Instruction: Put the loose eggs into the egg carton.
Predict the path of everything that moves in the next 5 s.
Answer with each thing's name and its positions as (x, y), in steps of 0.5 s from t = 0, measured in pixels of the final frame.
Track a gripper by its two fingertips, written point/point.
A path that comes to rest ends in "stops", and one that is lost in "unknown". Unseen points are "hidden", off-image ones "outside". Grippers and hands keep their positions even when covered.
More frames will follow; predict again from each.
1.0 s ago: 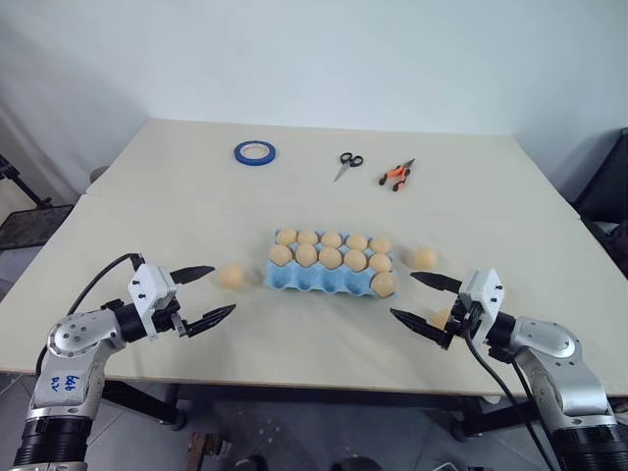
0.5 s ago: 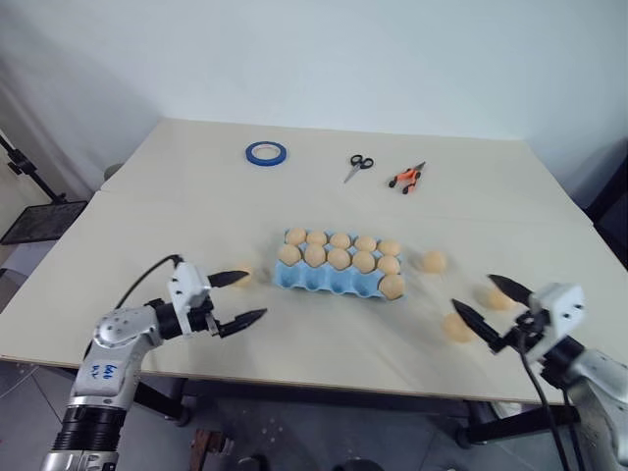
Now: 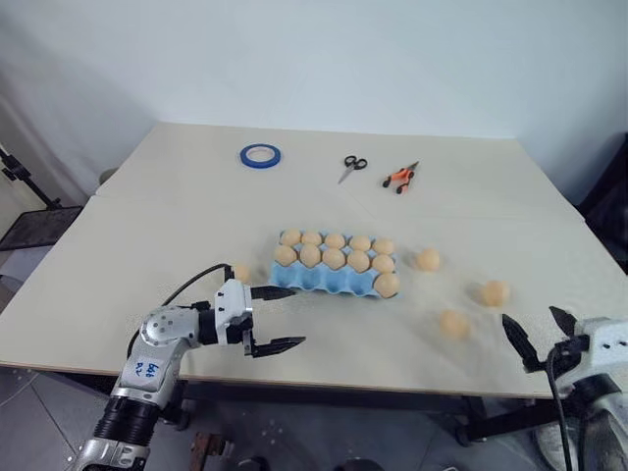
brown egg: (496, 293) (494, 291) (436, 253) (362, 259) (363, 284) (363, 284) (361, 284) (359, 282) (356, 282) (355, 282) (361, 283)
brown egg: (454, 325) (452, 325) (444, 320) hidden (459, 326) (457, 326) (454, 325) (426, 308) (383, 285) (332, 275) (335, 280)
left gripper: (296, 291)/(306, 338) (303, 287)/(314, 334) (276, 277)/(292, 317) (257, 278)/(278, 314) (254, 276)/(275, 312) (250, 285)/(267, 323) (277, 293)/(286, 337) (263, 287)/(279, 328) (248, 282)/(268, 319) (245, 288)/(268, 326) (244, 286)/(266, 322)
right gripper: (502, 314)/(549, 306) (473, 281)/(509, 279) (416, 247)/(435, 239) (344, 257)/(364, 242) (370, 279)/(395, 250) (470, 337)/(501, 310) (468, 351)/(499, 325) (421, 322)/(450, 300) (365, 291)/(388, 271) (314, 279)/(334, 251) (360, 291)/(386, 261)

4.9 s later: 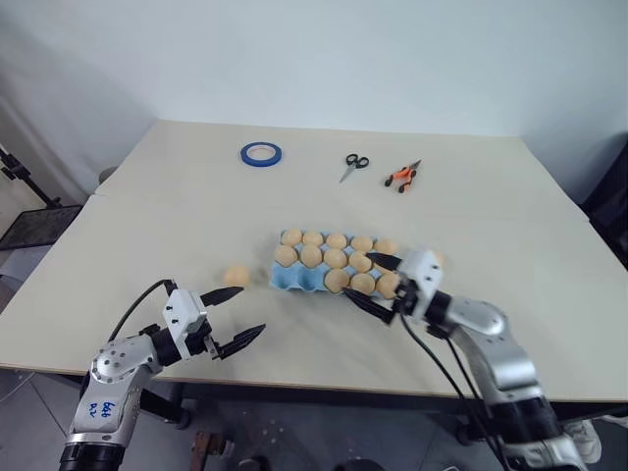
brown egg: (362, 284) (355, 283) (356, 282) (355, 282) (350, 281) hidden (358, 281) (359, 281) (362, 282) stops
brown egg: (431, 260) (424, 258) (424, 258) (423, 258) (360, 242) (301, 270) (301, 278) (306, 278) (309, 278) stops
brown egg: (237, 277) (231, 279) (231, 278) (231, 278) (223, 281) (228, 278) (228, 279) (229, 280) (234, 278) (238, 276) (275, 266)
left gripper: (244, 287)/(266, 324) (243, 282)/(266, 316) (250, 278)/(272, 313) (254, 274)/(277, 309) (231, 276)/(256, 308) (214, 281)/(243, 310) (206, 281)/(236, 309) (183, 289)/(215, 314) (207, 278)/(232, 297) (244, 261)/(260, 273) (283, 244)/(297, 261)
right gripper: (341, 287)/(364, 254) (437, 307)/(475, 287) (428, 265)/(463, 252) (412, 256)/(439, 248) (346, 244)/(369, 233) (287, 277)/(308, 249) (328, 287)/(351, 260) (370, 329)/(388, 291) (374, 337)/(391, 296) (369, 334)/(388, 292) (367, 330)/(386, 290)

